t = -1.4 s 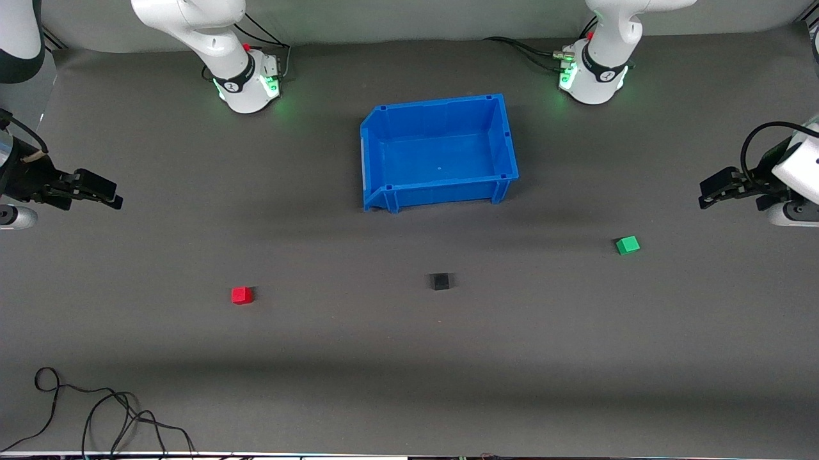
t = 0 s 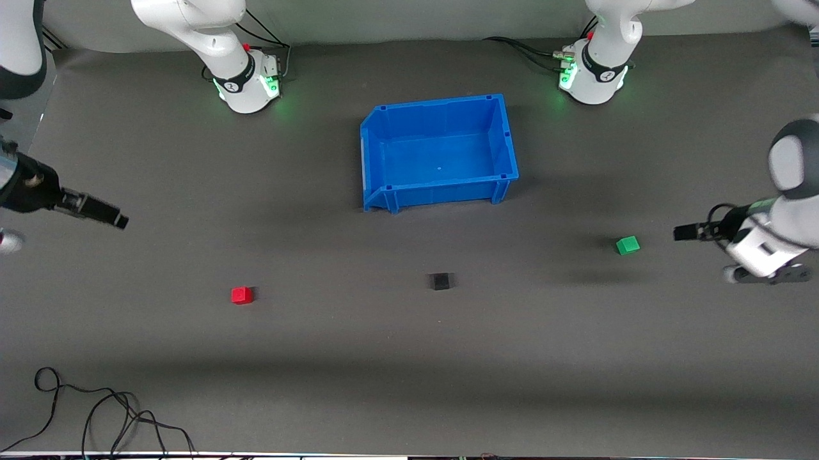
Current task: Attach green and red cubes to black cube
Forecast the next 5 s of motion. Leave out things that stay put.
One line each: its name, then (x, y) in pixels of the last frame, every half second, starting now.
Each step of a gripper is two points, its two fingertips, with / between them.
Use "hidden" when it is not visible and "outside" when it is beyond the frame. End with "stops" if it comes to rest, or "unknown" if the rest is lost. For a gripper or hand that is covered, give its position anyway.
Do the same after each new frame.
red cube: (242, 295) (242, 295) (242, 295) (242, 296) (241, 299) (259, 299) (305, 296) (372, 287) (412, 275) (420, 278) (426, 281)
green cube: (627, 245) (627, 245) (627, 245) (629, 247) (634, 252) (615, 262) (562, 280) (508, 288) (477, 283) (463, 278) (458, 276)
robot's left gripper: (677, 236)/(720, 234) (647, 255)/(682, 248) (622, 258)/(653, 250) (622, 254)/(641, 248) (626, 254)/(638, 251) (630, 271)/(640, 262) (565, 291)/(570, 278) (511, 297)/(512, 284) (481, 289)/(480, 276) (464, 285)/(463, 272) (462, 284)/(461, 270)
robot's right gripper: (84, 213)/(125, 223) (155, 248)/(170, 284) (218, 272)/(222, 308) (235, 281)/(235, 315) (241, 292)/(241, 307) (242, 297)/(242, 312) (296, 291)/(297, 307) (376, 282)/(377, 297) (413, 268)/(415, 282) (418, 273)/(421, 287) (423, 277)/(425, 290)

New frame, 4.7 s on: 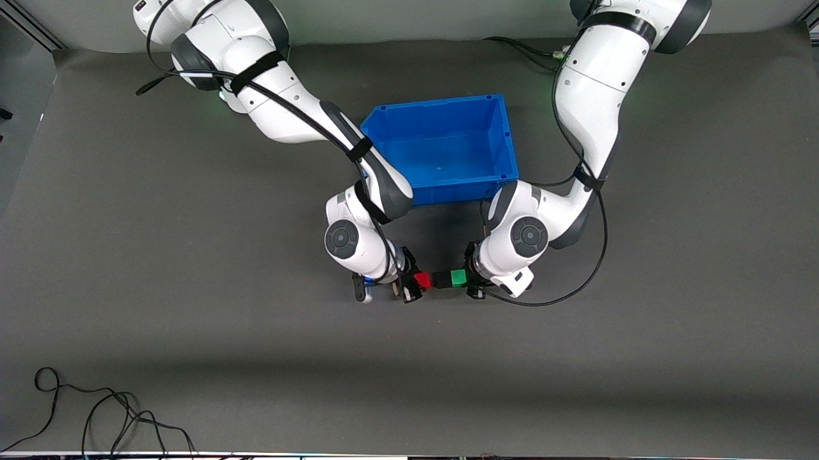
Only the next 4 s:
robot's left gripper: (463, 285)/(462, 271) (462, 284)/(461, 270) (463, 292)/(462, 263) (492, 301)/(498, 265) (590, 268)/(617, 240) (672, 221)/(715, 207) (686, 207)/(736, 201) stops
robot's right gripper: (420, 276)/(422, 290) (426, 276)/(429, 289) (417, 273)/(423, 305) (344, 273)/(360, 306) (248, 254)/(280, 281) (134, 224)/(173, 240) (72, 213)/(118, 217) (54, 205)/(103, 204) (61, 198)/(109, 198)

